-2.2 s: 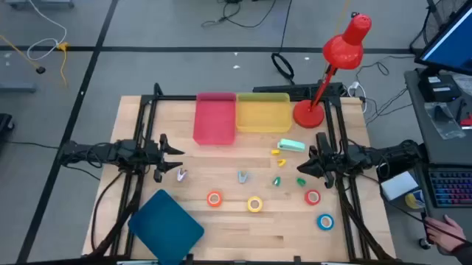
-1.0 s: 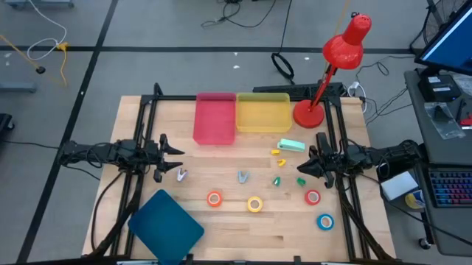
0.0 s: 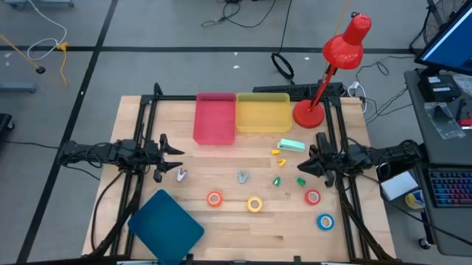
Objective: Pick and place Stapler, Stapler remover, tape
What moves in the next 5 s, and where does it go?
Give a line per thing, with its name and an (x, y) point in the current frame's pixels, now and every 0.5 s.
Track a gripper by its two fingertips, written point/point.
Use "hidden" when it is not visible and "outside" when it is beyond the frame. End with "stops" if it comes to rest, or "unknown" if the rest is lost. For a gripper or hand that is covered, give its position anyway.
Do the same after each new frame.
black stapler: (324, 149) (324, 149) (324, 149) (324, 149) (324, 149) (324, 149) (324, 149) (324, 149) (324, 149) (323, 144) (298, 135)
robot's left gripper: (185, 155)/(184, 164) (185, 155)/(184, 164) (185, 154)/(184, 164) (185, 152)/(184, 162) (184, 149)/(183, 159) (183, 148)/(183, 158) (183, 148)/(182, 157) (183, 148)/(182, 157) (183, 148)/(182, 157) (179, 143)/(177, 152) (170, 130)/(168, 138)
robot's right gripper: (298, 168)/(298, 167) (308, 135)/(308, 134) (310, 127)/(310, 126) (311, 118)/(312, 118) (323, 133)/(326, 132) (322, 141)/(334, 137) (321, 145)/(334, 141) (320, 151)/(333, 149) (322, 156)/(332, 155) (324, 150)/(329, 149) (297, 143)/(301, 142)

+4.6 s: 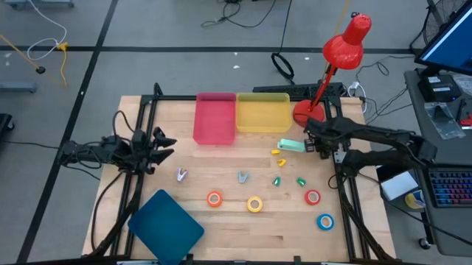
black stapler: (322, 143) (292, 132) (258, 130) (251, 133) (244, 135) (244, 138) (246, 142) (247, 146) (248, 147) stops
robot's left gripper: (177, 142)/(174, 151) (170, 128)/(169, 135) (184, 129)/(184, 135) (209, 128)/(211, 135) (226, 127)/(230, 137) (237, 126)/(242, 137) (246, 135)/(248, 145) (246, 137)/(248, 147) (245, 142)/(247, 152) (246, 140)/(248, 149) (245, 145)/(247, 153)
robot's right gripper: (322, 148)/(327, 147) (287, 139)/(290, 138) (254, 139)/(255, 137) (236, 145)/(237, 144) (244, 143)/(246, 139) (252, 143)/(252, 138) (257, 143)/(258, 138) (257, 148)/(257, 143) stops

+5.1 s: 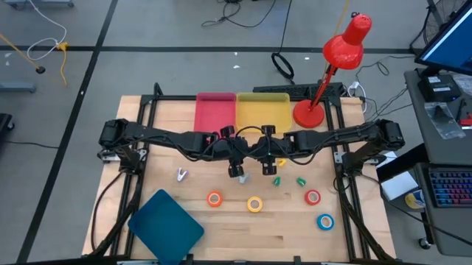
black stapler: (249, 150) (230, 161) (212, 173) (195, 185) (185, 200) (176, 214) (174, 225) (177, 227) (174, 224) (169, 219) (169, 219)
robot's left gripper: (245, 145)/(247, 153) (237, 147)/(239, 153) (211, 149)/(214, 155) (177, 192)/(180, 199) (148, 211)/(149, 219) (154, 213)/(150, 220) (168, 220)/(164, 227) (171, 221)/(168, 228) (171, 218)/(166, 226) (170, 212)/(166, 221) (174, 208)/(174, 216)
robot's right gripper: (256, 152)/(256, 145) (255, 155)/(256, 143) (258, 146)/(259, 134) (252, 137)/(255, 126) (250, 136)/(255, 125) (250, 136)/(255, 125) (250, 136)/(255, 125) (250, 136)/(255, 125) (250, 136)/(255, 125) (250, 136)/(255, 125) (264, 140)/(269, 129)

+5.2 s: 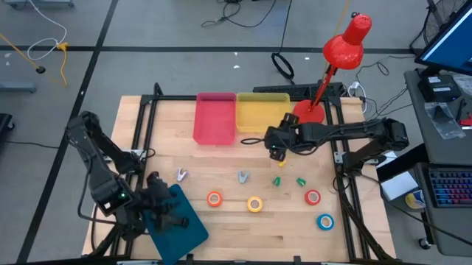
mint green stapler: hidden (291, 145) (291, 145) (291, 145) (291, 145) (291, 145) (291, 146) (291, 145) (291, 139) (284, 135) (261, 139)
robot's left gripper: (182, 195)/(184, 202) (192, 165)/(196, 170) (194, 159)/(198, 163) (194, 159)/(198, 163) (194, 159)/(198, 163) (194, 159)/(198, 163) (194, 159)/(198, 163) (195, 160)/(200, 164) (198, 161)/(202, 166) stops
robot's right gripper: (275, 139)/(279, 128) (292, 134)/(296, 123) (295, 134)/(296, 122) (296, 139)/(297, 128) (300, 147)/(301, 133) (297, 148)/(298, 134) (298, 152)/(301, 139) (301, 149)/(302, 144) (301, 146)/(303, 141) (291, 144)/(293, 139) (266, 151)/(267, 146)

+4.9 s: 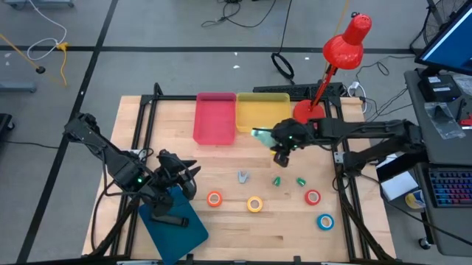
mint green stapler: (265, 138) (244, 144) (228, 144) (226, 145) (231, 140) (231, 148) (231, 155) (230, 160) (230, 161) stops
robot's left gripper: (198, 161)/(202, 167) (198, 162)/(203, 167) (206, 157)/(211, 161) (209, 150)/(214, 154) (215, 150)/(220, 154) (220, 147)/(224, 154) (219, 151)/(222, 158) (231, 158)/(233, 165) (230, 160)/(232, 167) (223, 162)/(226, 168) (223, 163)/(226, 168)
robot's right gripper: (270, 149)/(272, 143) (245, 158)/(247, 152) (228, 157)/(229, 152) (225, 160)/(226, 155) (232, 148)/(234, 142) (239, 149)/(240, 143) (244, 157)/(242, 151) (246, 157)/(245, 151) (247, 160)/(245, 154) (246, 160)/(244, 155) (244, 162)/(242, 157)

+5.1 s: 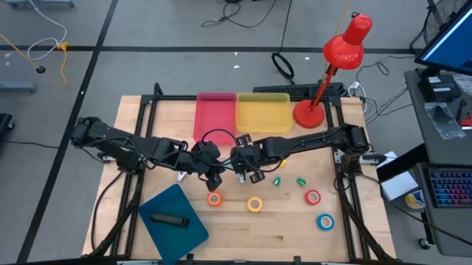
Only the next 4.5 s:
robot's left gripper: (223, 164)/(226, 169) (226, 164)/(231, 176) (227, 160)/(232, 173) (227, 156)/(231, 168) (228, 157)/(233, 170) (228, 157)/(233, 169) (230, 161)/(234, 174) (230, 162)/(234, 175) (225, 158)/(230, 171) (227, 157)/(231, 169)

